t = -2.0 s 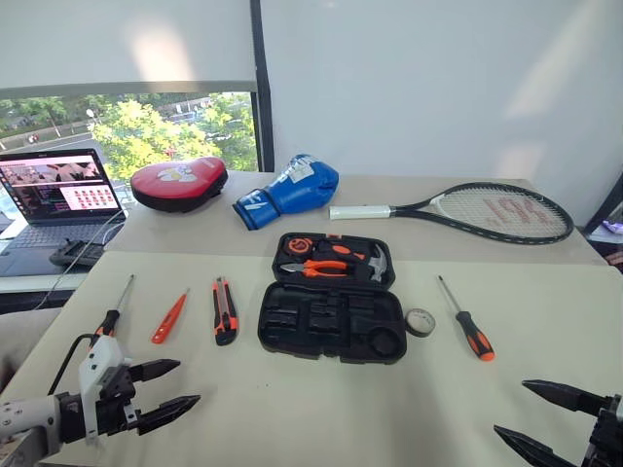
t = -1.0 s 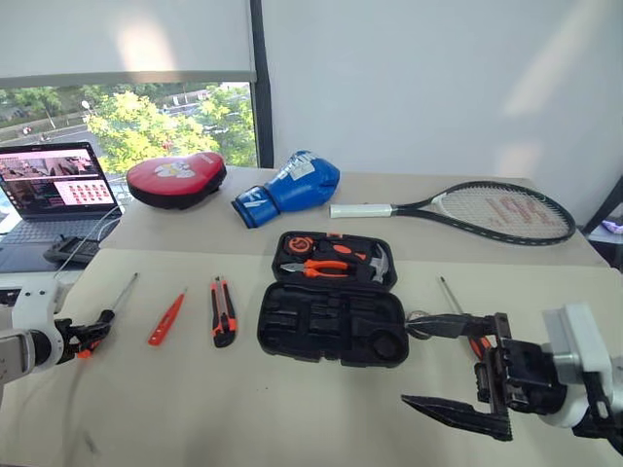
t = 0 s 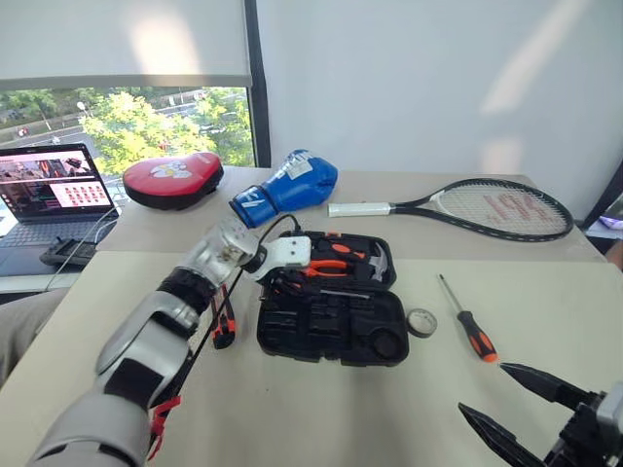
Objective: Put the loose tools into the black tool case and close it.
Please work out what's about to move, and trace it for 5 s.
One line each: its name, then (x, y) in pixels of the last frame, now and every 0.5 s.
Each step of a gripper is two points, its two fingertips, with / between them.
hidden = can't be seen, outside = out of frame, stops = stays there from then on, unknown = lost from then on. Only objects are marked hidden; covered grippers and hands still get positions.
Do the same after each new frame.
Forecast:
black and orange screwdriver: (470, 322) (473, 323) (477, 325) (477, 325) (477, 325) (459, 315) (430, 300) (365, 283) (360, 294) (355, 306) (352, 312)
orange voltage tester pen: hidden hidden hidden (176, 317) (176, 317) (167, 322) (160, 326) (160, 326) hidden hidden hidden
left gripper: (301, 287)/(298, 294) (311, 279)/(307, 288) (319, 268)/(315, 277) (325, 287)/(322, 293) (329, 294)/(326, 300) (317, 290)/(318, 305) (302, 290)/(308, 317) (272, 297)/(281, 332) (269, 294)/(281, 330) (266, 292)/(281, 327) (261, 288)/(277, 323)
right gripper: (499, 365)/(458, 404) (498, 359)/(454, 399) (491, 350)/(447, 391) (483, 329)/(443, 368) (481, 306)/(446, 339) (463, 295)/(436, 320) (426, 286)/(414, 303) (371, 286)/(371, 296) (365, 285)/(366, 297) (359, 284)/(360, 299) (358, 289)/(357, 298)

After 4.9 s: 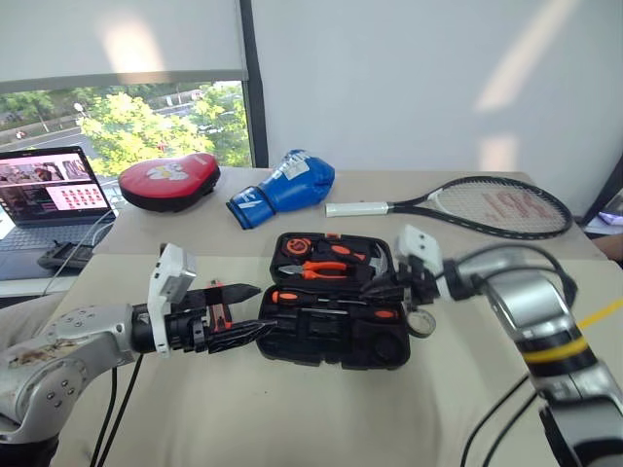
orange voltage tester pen: hidden (161, 324) (161, 324) (161, 324) (185, 322) (248, 318) (310, 314) stops
left gripper: (262, 289)/(278, 324) (255, 287)/(272, 319) (213, 297)/(237, 320) (162, 311)/(194, 321) (168, 322)/(194, 328) (232, 315)/(244, 323) (297, 307)/(294, 318) (295, 308)/(293, 319) (295, 307)/(292, 321) (300, 304)/(294, 322) (314, 305)/(311, 315)
right gripper: (361, 286)/(360, 296) (346, 302)/(345, 309) (360, 297)/(357, 320) (382, 286)/(375, 331) (400, 290)/(388, 343) (424, 307)/(404, 359) (449, 324)/(421, 375) (451, 325)/(422, 378) (452, 307)/(437, 367) (462, 303)/(453, 359) (458, 308)/(443, 362)

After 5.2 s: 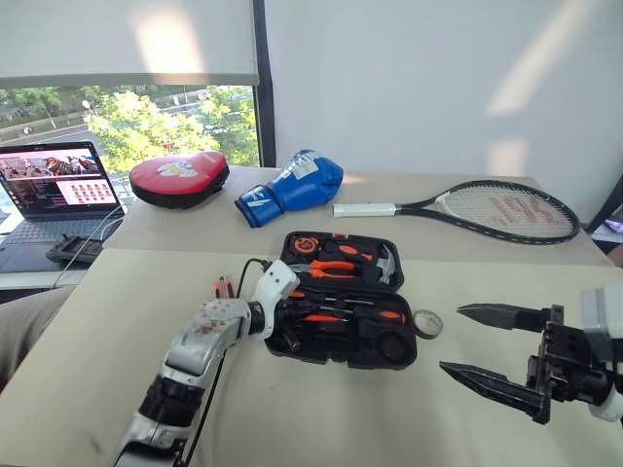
orange and black utility knife: (225, 313) (228, 314) (229, 311) (248, 309) (322, 307) (316, 333) (318, 342) (321, 343) (323, 343) (324, 347) (327, 347)
left gripper: (320, 306)/(317, 311) (318, 319)/(315, 325) (230, 277)/(254, 283) (237, 313)/(252, 317) (308, 315)/(307, 326) (297, 331)/(293, 342) (303, 341)/(299, 357) (316, 343)/(312, 354) (329, 344)/(326, 352) (332, 325)/(330, 332) (317, 326)/(314, 332)
right gripper: (456, 309)/(439, 363) (450, 308)/(433, 362) (435, 300)/(422, 351) (438, 297)/(426, 348) (450, 311)/(432, 361) (462, 327)/(440, 379) (467, 327)/(448, 380) (461, 325)/(441, 378) (455, 323)/(435, 376) (448, 321)/(428, 373) (445, 322)/(426, 374)

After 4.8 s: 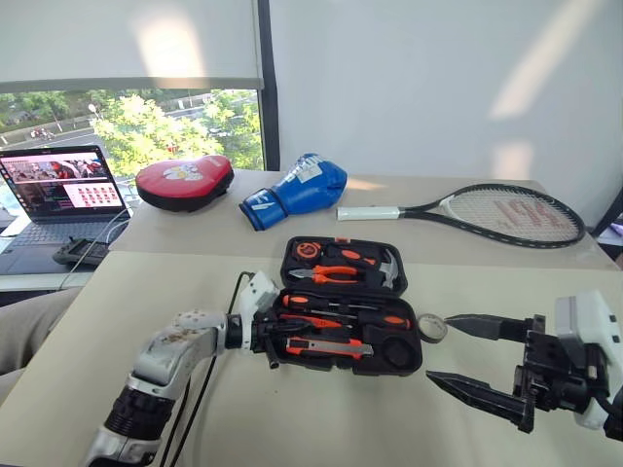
orange voltage tester pen: (312, 322) (312, 322) (312, 322) (307, 324) (307, 324) (307, 324) (307, 324) (307, 324) (301, 322) stops
orange and black utility knife: (327, 347) (327, 347) (327, 347) (321, 348) (321, 348) (321, 348) (321, 348) (321, 348) (315, 347) stops
roll of electrical tape: (431, 328) (431, 328) (431, 328) (424, 326) (426, 326) (423, 330) (390, 349) (391, 351) (387, 349) stops
black tool case: (345, 307) (345, 307) (345, 307) (337, 307) (337, 307) (337, 307) (337, 307) (337, 307) (332, 305) (330, 303) (331, 293)
left gripper: (315, 324)/(312, 330) (320, 329)/(317, 335) (321, 341)/(319, 347) (294, 307)/(299, 353) (297, 318)/(303, 373) (298, 318)/(305, 371) (291, 312)/(302, 361) (273, 290)/(293, 321) (278, 256)/(290, 264) (279, 255)/(282, 261) (269, 247)/(269, 254)
right gripper: (444, 320)/(425, 372) (446, 324)/(427, 377) (443, 322)/(424, 372) (444, 319)/(426, 353) (432, 319)/(422, 341) (423, 332)/(420, 341) (390, 349)/(386, 359) (387, 322)/(384, 333) (389, 272)/(390, 279) (385, 266)/(386, 272) (394, 268)/(395, 273)

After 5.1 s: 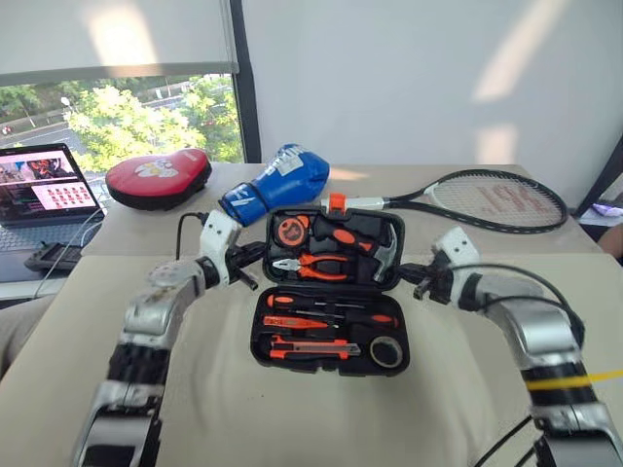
black and orange screwdriver: (315, 303) (326, 321) hidden hidden hidden hidden hidden hidden hidden hidden hidden
black and orange screwdriver: (349, 315) (361, 341) hidden hidden hidden hidden hidden hidden hidden hidden hidden
orange voltage tester pen: (300, 322) (308, 339) hidden hidden hidden hidden hidden hidden hidden hidden hidden
orange and black utility knife: (313, 346) (314, 368) hidden hidden hidden hidden hidden hidden hidden hidden hidden
roll of electrical tape: (386, 348) (392, 385) hidden hidden hidden hidden hidden hidden hidden hidden hidden
black tool case: (331, 291) (346, 326) (343, 352) (334, 344) (322, 291) (327, 291) (326, 291) (326, 291) (320, 289) (315, 286) (314, 285)
left gripper: (267, 245)/(267, 252) (245, 290)/(252, 305) (230, 292)/(247, 325) (250, 331)/(250, 337) (263, 325)/(263, 330) (288, 309)/(288, 324) (309, 307)/(309, 332) (313, 306)/(313, 334) (311, 306)/(311, 334) (307, 308)/(308, 336) (307, 309)/(309, 336)
right gripper: (397, 268)/(397, 273) (424, 310)/(421, 317) (446, 371)/(436, 407) (376, 405)/(374, 412) (378, 291)/(379, 296) (380, 302)/(370, 312) (377, 311)/(356, 325) (368, 314)/(354, 325) (361, 310)/(349, 320) (357, 304)/(345, 312) (356, 303)/(346, 311)

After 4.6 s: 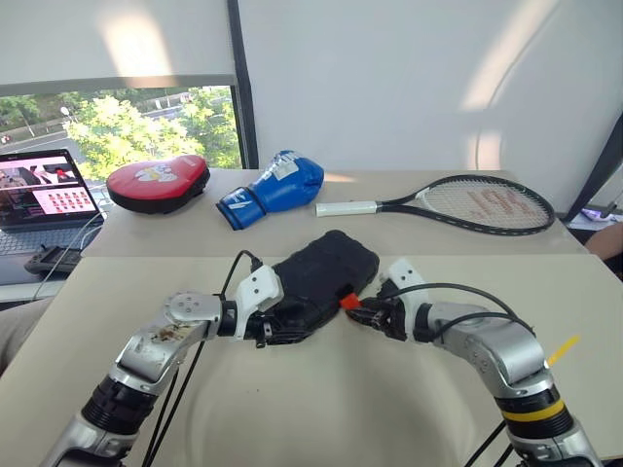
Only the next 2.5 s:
left gripper: (307, 308)/(308, 336) (307, 309)/(310, 336) (307, 309)/(312, 336) (295, 309)/(303, 336) (265, 308)/(283, 338) (238, 317)/(261, 348)
right gripper: (358, 304)/(346, 312) (355, 302)/(346, 310) (353, 301)/(347, 308) (366, 299)/(358, 311) (414, 299)/(397, 321) (459, 309)/(431, 342)

